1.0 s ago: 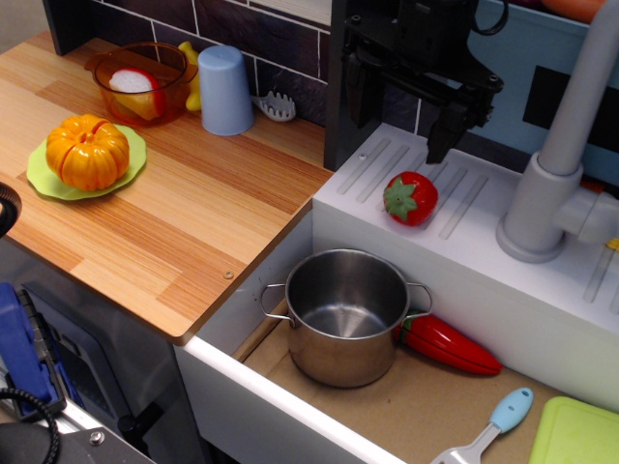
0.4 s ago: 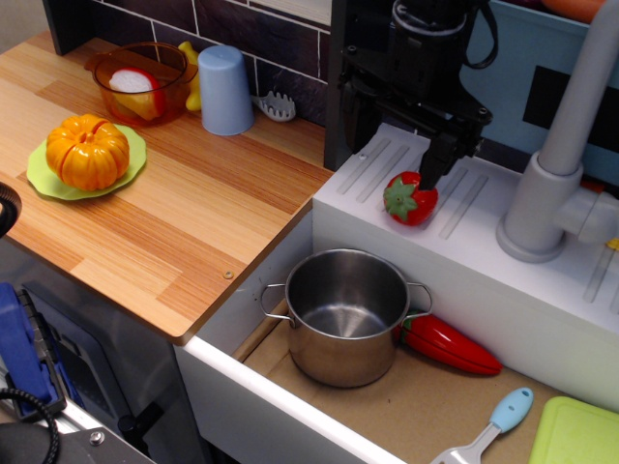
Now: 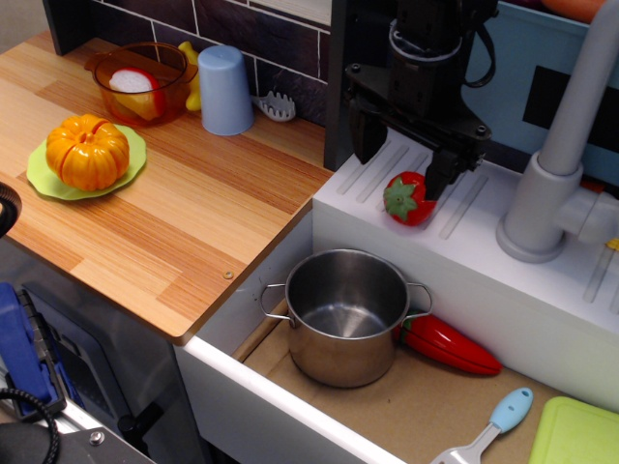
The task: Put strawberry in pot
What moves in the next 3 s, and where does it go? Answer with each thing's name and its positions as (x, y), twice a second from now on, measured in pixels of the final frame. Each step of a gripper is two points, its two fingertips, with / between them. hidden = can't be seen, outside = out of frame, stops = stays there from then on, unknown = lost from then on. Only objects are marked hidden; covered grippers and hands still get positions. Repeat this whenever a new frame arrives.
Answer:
red toy strawberry: (410, 198) (410, 198) (410, 198) (410, 198) (410, 198) (410, 202) (399, 211)
black robot gripper: (364, 163)/(430, 200) (377, 164)/(442, 200) (390, 165)/(453, 200) (384, 177)/(445, 212) (379, 187)/(438, 221) (381, 202)/(433, 232) (370, 212)/(423, 242)

